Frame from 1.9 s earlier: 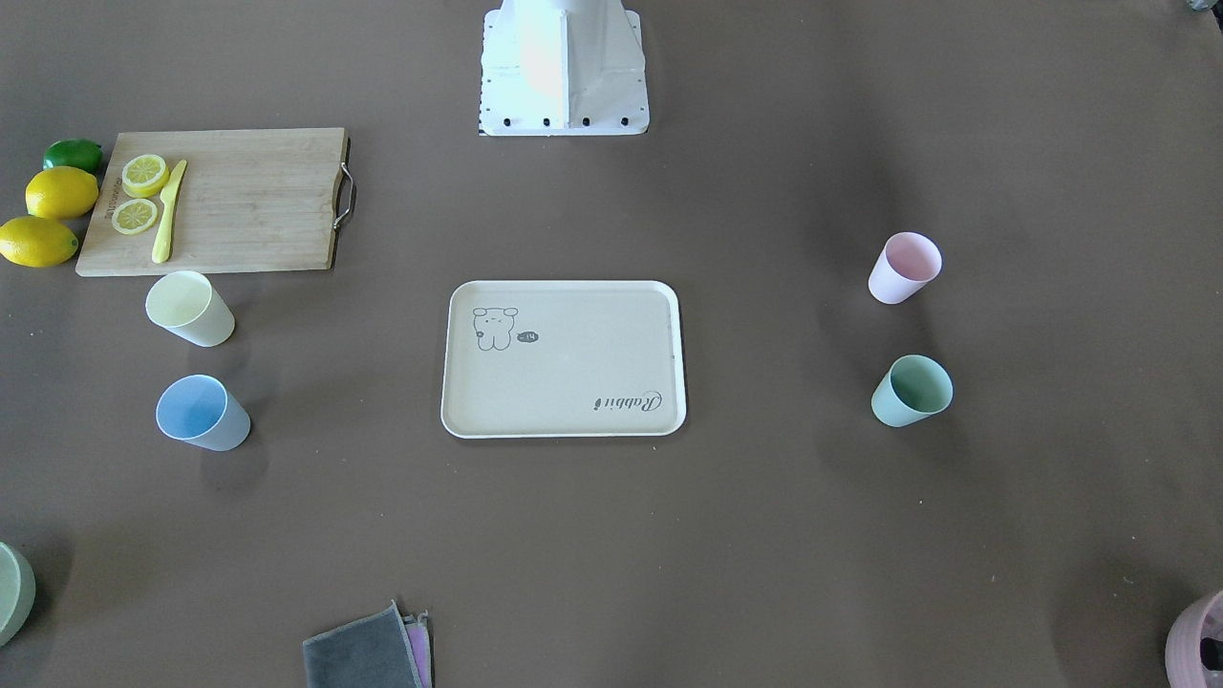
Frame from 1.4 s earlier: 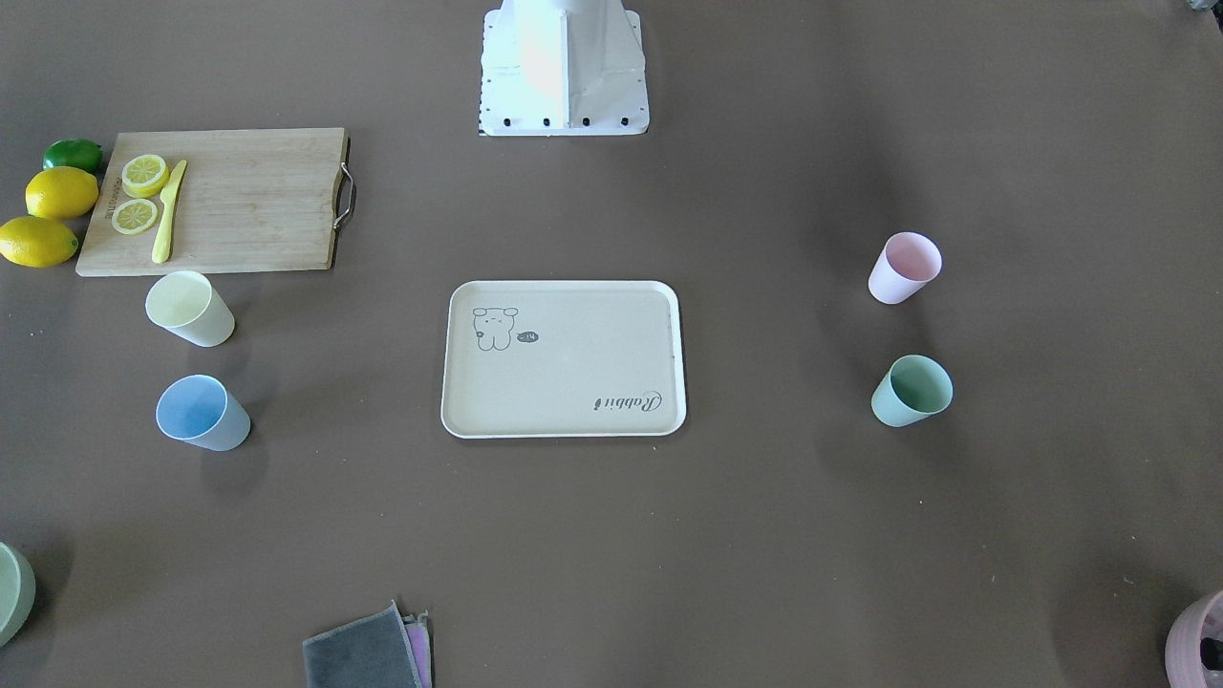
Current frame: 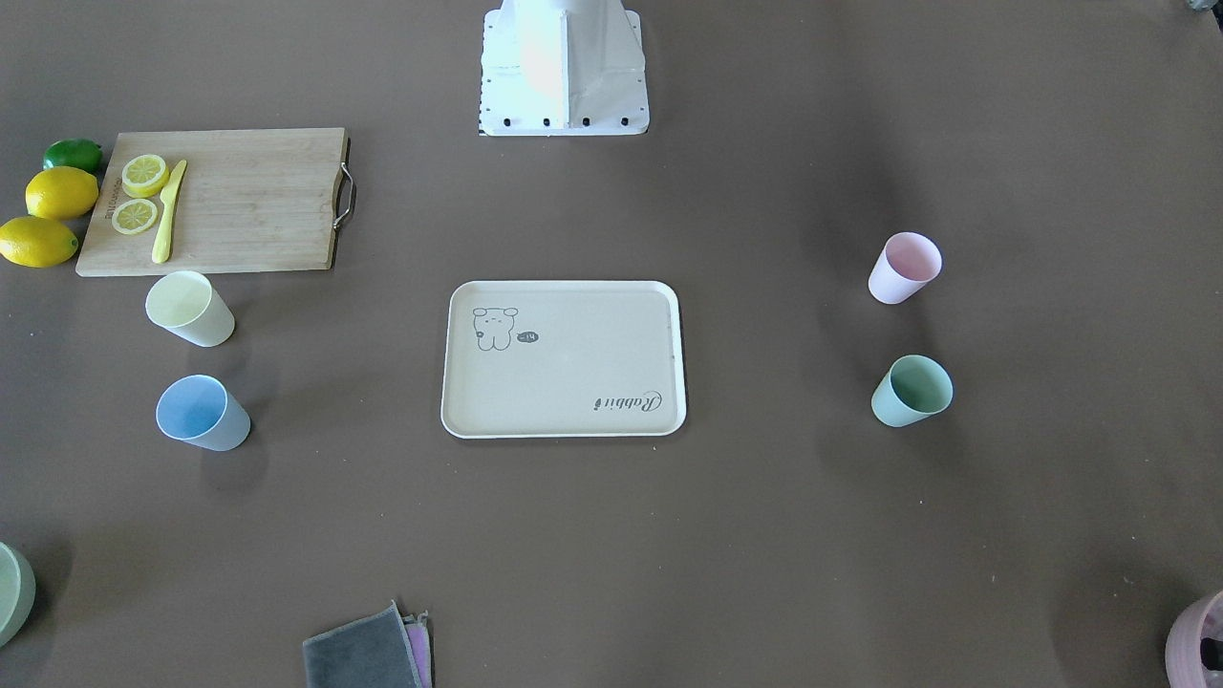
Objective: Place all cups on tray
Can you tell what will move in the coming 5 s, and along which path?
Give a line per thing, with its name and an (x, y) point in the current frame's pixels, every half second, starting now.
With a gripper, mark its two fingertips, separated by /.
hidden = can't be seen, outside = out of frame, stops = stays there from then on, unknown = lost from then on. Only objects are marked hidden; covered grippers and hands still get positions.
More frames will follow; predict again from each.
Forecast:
cream cup: (189, 308) (189, 308) (189, 308) (189, 308) (189, 308) (189, 308) (189, 308) (189, 308) (203, 303) (229, 295) (260, 290)
robot's left gripper: outside outside outside outside outside outside (1168, 266)/(1102, 263) (1148, 270)/(1082, 266) (1140, 272)/(1073, 268) (1114, 276)/(1048, 272) (1024, 287)/(959, 285)
robot's right gripper: outside outside outside (64, 307)/outside (139, 295)/(67, 305) (168, 297)/(97, 303) (186, 294)/(116, 299) (189, 300)/(127, 304) (180, 312)/(171, 313) (205, 299)/(203, 300) (240, 298)/(237, 298)

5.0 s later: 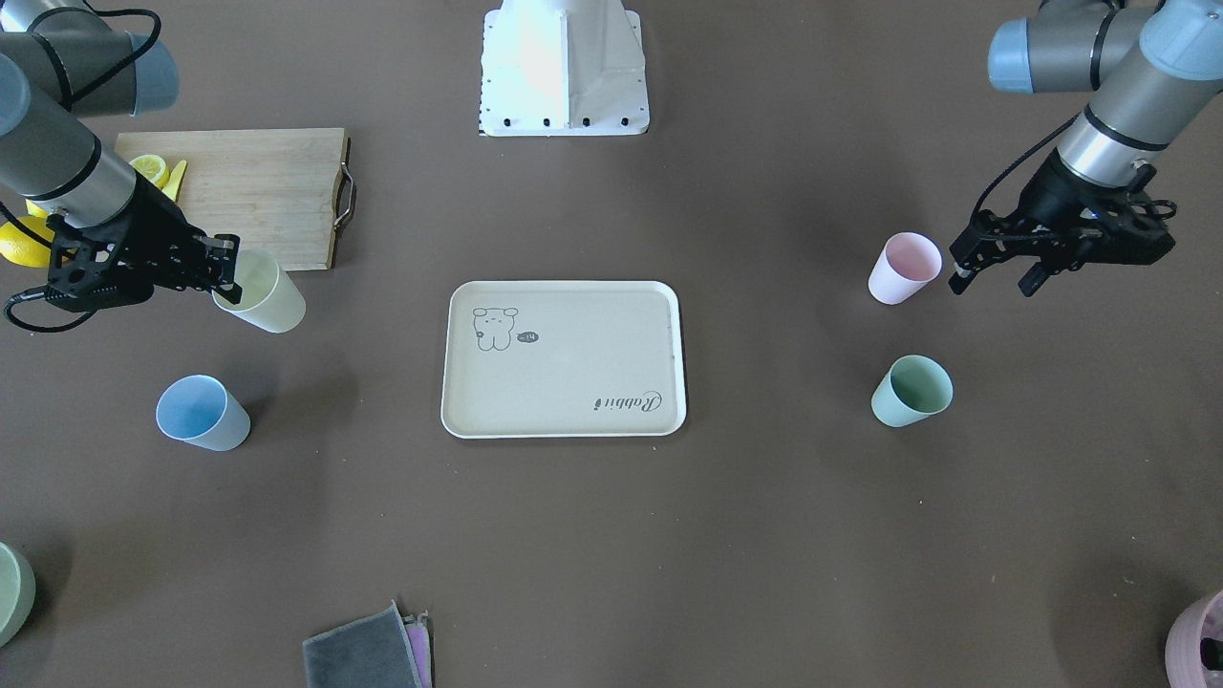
cream cup: (260, 290) (278, 295) (296, 300) (315, 304) (337, 303) (360, 302) (396, 302) (448, 301) (489, 300) stops
pink cup: (904, 268) (904, 268) (904, 268) (902, 268) (892, 270) (882, 272) (842, 280) (764, 294) (697, 306) (669, 308) (641, 310)
robot's left gripper: (1024, 287)/(959, 285) (1001, 270)/(937, 266) (995, 258)/(934, 253) (975, 275)/(919, 270) (936, 278)/(932, 278) (911, 275)/(909, 274) (852, 298)/(849, 297) (783, 299)/(780, 299) (726, 305)/(723, 305) (680, 290)/(677, 290) (652, 295)/(649, 295)
robot's right gripper: (240, 298)/(237, 298) (273, 306)/(271, 307) (286, 310)/(283, 311) (293, 310)/(291, 311) (309, 311)/(307, 311) (345, 310)/(342, 310) (392, 321)/(390, 321) (445, 301)/(442, 301) (468, 305)/(466, 305) (489, 305)/(461, 307) (477, 292)/(405, 295)

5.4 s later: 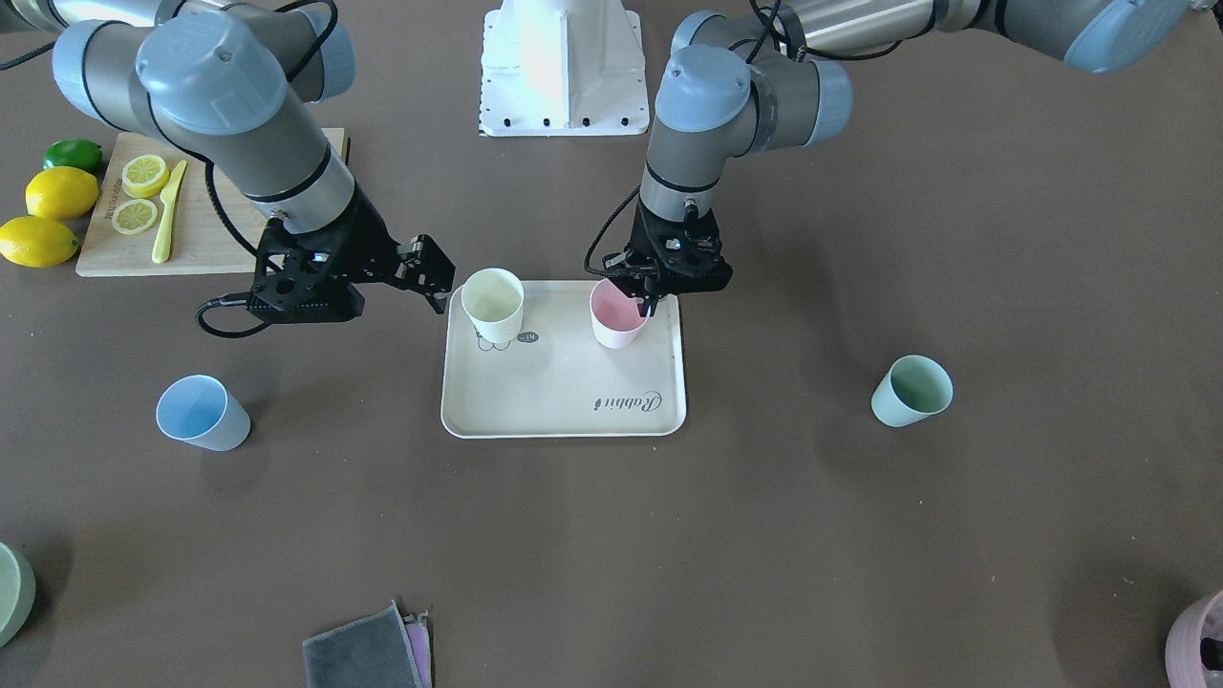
blue cup: (203, 413) (203, 413) (203, 413) (203, 413) (203, 413) (218, 407) (245, 397) (297, 379) (352, 360) (388, 348) (397, 347)
robot's left gripper: (649, 313)/(644, 313) (693, 315)/(637, 316) (762, 325)/(688, 326) (788, 326)/(711, 325) (819, 334)/(739, 333) (950, 337)/(862, 331) (1084, 366)/(989, 355) (1078, 388)/(994, 379) (998, 383)/(926, 379) (993, 400)/(924, 396) (979, 408)/(924, 404)
robot's right gripper: (414, 316)/(337, 319) (279, 363)/(194, 366) (199, 401)/(118, 411) (183, 403)/(105, 414) (202, 406)/(140, 413) (207, 410)/(204, 410) (231, 397)/(229, 397) (302, 367)/(300, 367) (351, 355)/(349, 356) (365, 353)/(362, 353) (373, 352)/(370, 353)

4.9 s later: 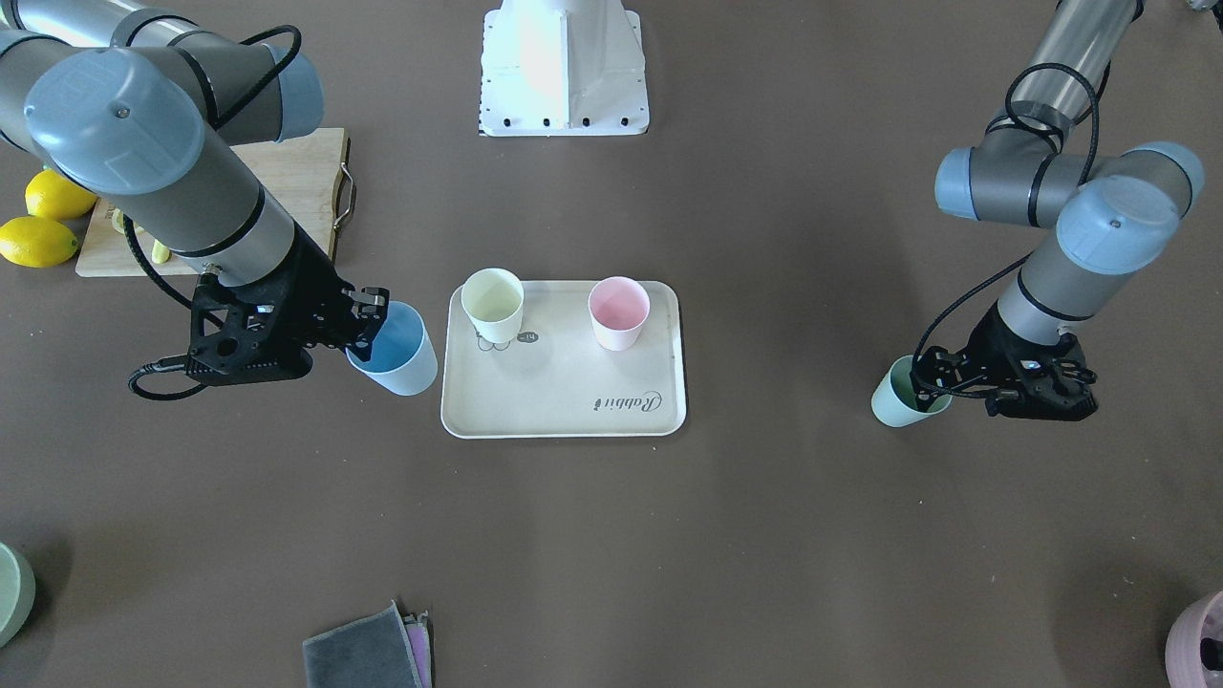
blue cup: (392, 348) (409, 346) (432, 347) (468, 357) (504, 367) (504, 373) (501, 376) stops
green cup: (912, 390) (902, 391) (875, 390) (810, 386) (745, 381) (665, 363) (636, 365) (629, 377) stops
robot's left gripper: (986, 408)/(924, 404) (951, 405)/(935, 404) (927, 398)/(925, 398) (869, 399)/(867, 398) (769, 382)/(767, 382) (688, 361)/(686, 361) (662, 357)/(660, 357) (656, 373)/(655, 373) (659, 383)/(655, 383) (710, 373)/(655, 373) (919, 377)/(836, 366)
robot's right gripper: (370, 353)/(367, 353) (383, 351)/(381, 351) (405, 350)/(402, 351) (443, 368)/(440, 368) (484, 372)/(482, 372) (480, 374)/(478, 374) (484, 385)/(452, 386) (482, 387)/(405, 390) (461, 396)/(382, 396) (393, 412)/(314, 413) (191, 426)/(108, 434)

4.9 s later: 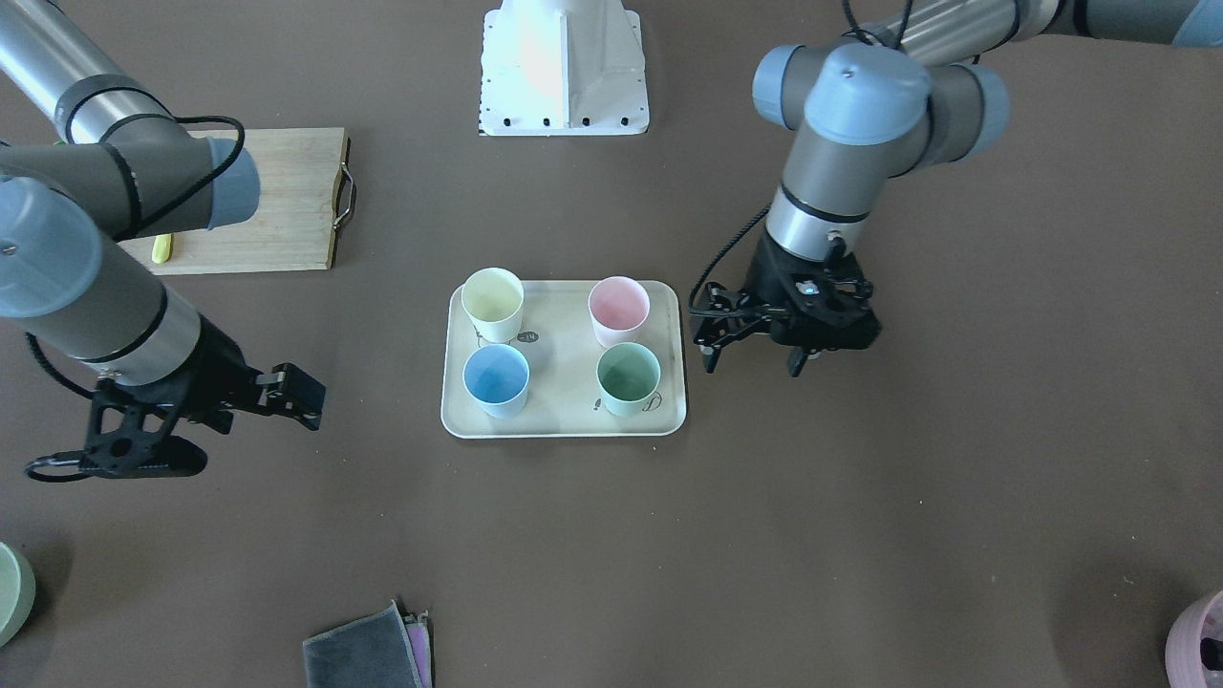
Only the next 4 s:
robot's left gripper: (847, 372)/(767, 365) (1117, 380)/(1025, 368) outside/(1208, 313) outside outside stops
robot's right gripper: (257, 424)/(175, 430) (27, 408)/outside outside outside outside outside outside stops

